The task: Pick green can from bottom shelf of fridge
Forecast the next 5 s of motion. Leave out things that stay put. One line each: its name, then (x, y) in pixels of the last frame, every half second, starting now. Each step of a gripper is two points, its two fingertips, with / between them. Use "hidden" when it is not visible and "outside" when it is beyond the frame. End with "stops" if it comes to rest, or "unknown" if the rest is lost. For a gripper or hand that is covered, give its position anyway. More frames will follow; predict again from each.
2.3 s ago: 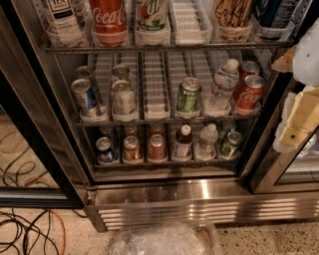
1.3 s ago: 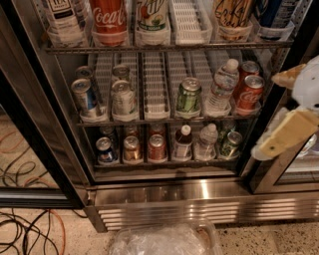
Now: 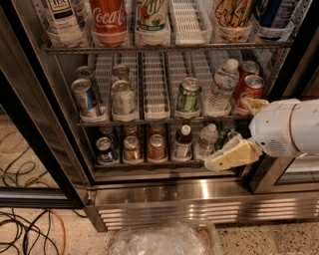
robot gripper: (206, 165)/(242, 101) (202, 168)/(242, 109) (195, 171)/(244, 121) (188, 175)/(241, 134) (183, 178)/(239, 148) (181, 178)/(236, 148) (180, 178)/(236, 149) (179, 177)/(237, 150) (179, 175)/(237, 153) (177, 178)/(234, 162) (177, 180)/(232, 175)

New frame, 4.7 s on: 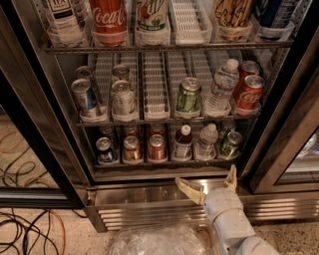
robot gripper: (176, 179)/(233, 165) (177, 180)/(232, 175) (180, 178)/(235, 174) (184, 175)/(239, 174) (187, 171)/(241, 173) (190, 167)/(243, 172) (193, 162)/(244, 168) (194, 161)/(245, 168) (196, 161)/(243, 166) (199, 161)/(239, 164) (202, 160)/(236, 162)

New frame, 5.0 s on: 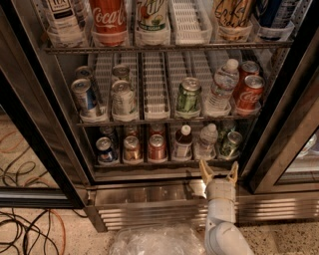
robot gripper: (202, 160)/(236, 162) (205, 159)/(233, 160) (207, 156)/(235, 159) (209, 152)/(239, 157) (213, 147)/(241, 155) (214, 144)/(240, 152) (213, 141)/(240, 149) (214, 138)/(242, 145) (216, 136)/(242, 143) (217, 136)/(242, 142) (219, 135)/(241, 141)

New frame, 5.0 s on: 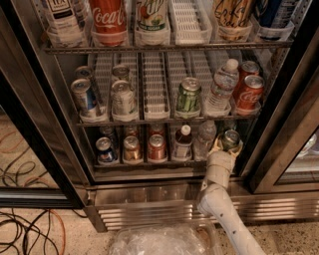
green soda can: (229, 142) (230, 140) (232, 138) (233, 137) (236, 139) (237, 143) (234, 148) (231, 154) (228, 160) (225, 164) (224, 159)
green soda can: (226, 129) (226, 130) (227, 130) (227, 131) (228, 131) (228, 132) (228, 133) (228, 134) stops
robot gripper: (219, 135)/(241, 141) (220, 134)/(243, 140) (221, 133)/(245, 138) (223, 131)/(247, 136) (225, 133)/(249, 138) (225, 138)/(250, 143) (221, 144)/(248, 147) (217, 152)/(244, 152) (213, 159)/(241, 156) (210, 163)/(238, 160) (209, 158)/(236, 156)

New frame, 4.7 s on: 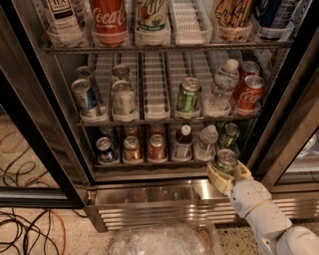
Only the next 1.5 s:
green soda can: (224, 164) (224, 156) (226, 150) (229, 147)
robot gripper: (209, 163)/(237, 161) (208, 155)/(236, 154) (212, 148)/(238, 149) (215, 144)/(241, 146)

